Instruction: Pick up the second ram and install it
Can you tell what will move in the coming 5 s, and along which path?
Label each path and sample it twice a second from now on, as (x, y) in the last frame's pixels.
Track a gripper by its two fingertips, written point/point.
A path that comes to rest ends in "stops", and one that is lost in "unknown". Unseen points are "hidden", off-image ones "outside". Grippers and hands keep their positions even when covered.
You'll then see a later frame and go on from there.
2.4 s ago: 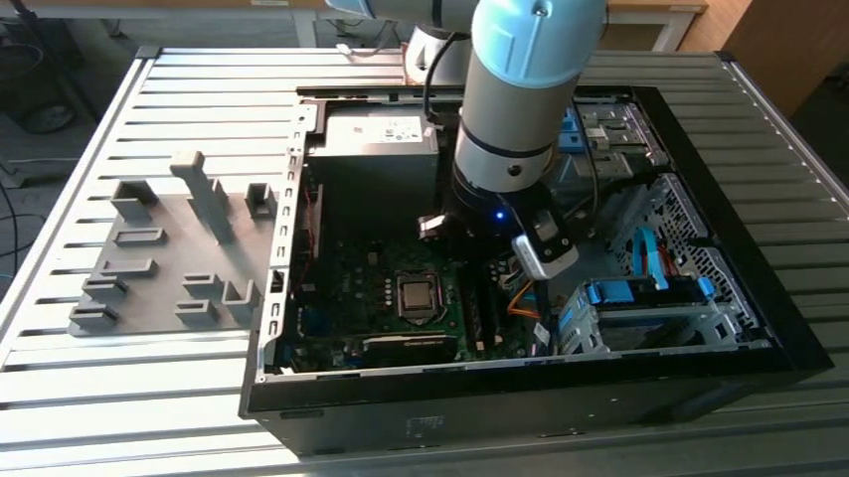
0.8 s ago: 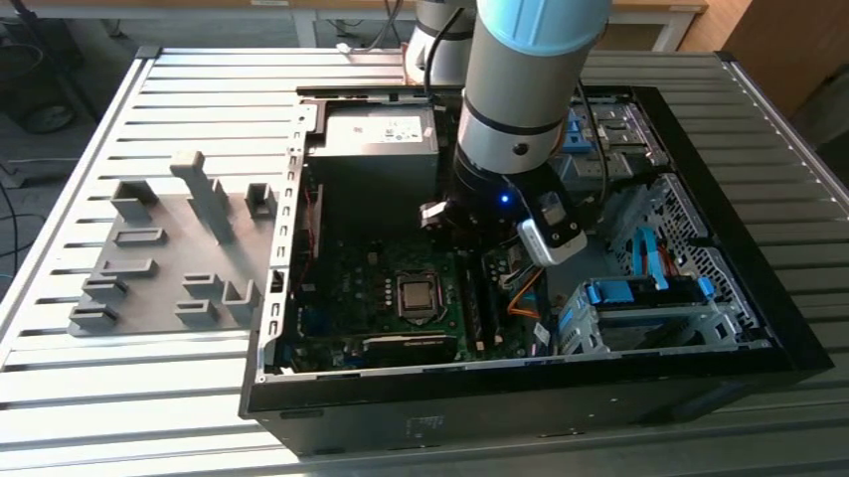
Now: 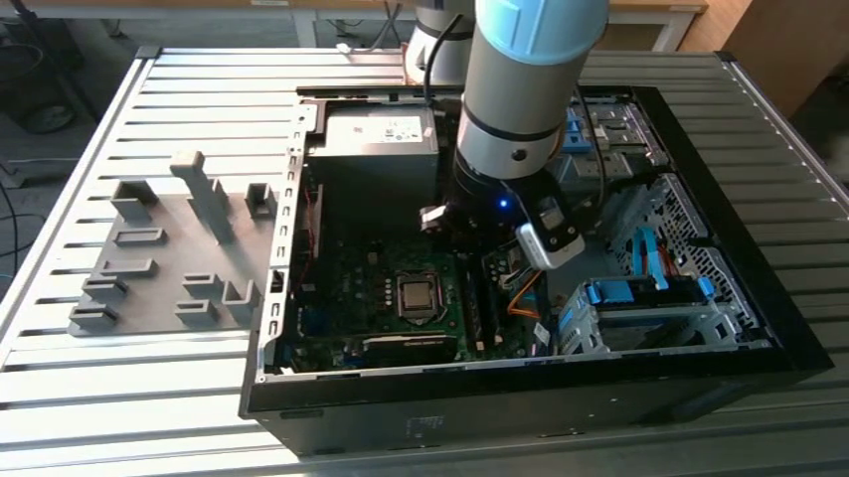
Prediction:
gripper: (469, 266)/(469, 266) (469, 267)/(469, 267) (469, 268)/(468, 268) (469, 269)/(468, 269) (469, 268)/(468, 268) (470, 264)/(469, 264) (471, 268)/(470, 268) (472, 277)/(472, 277) stops

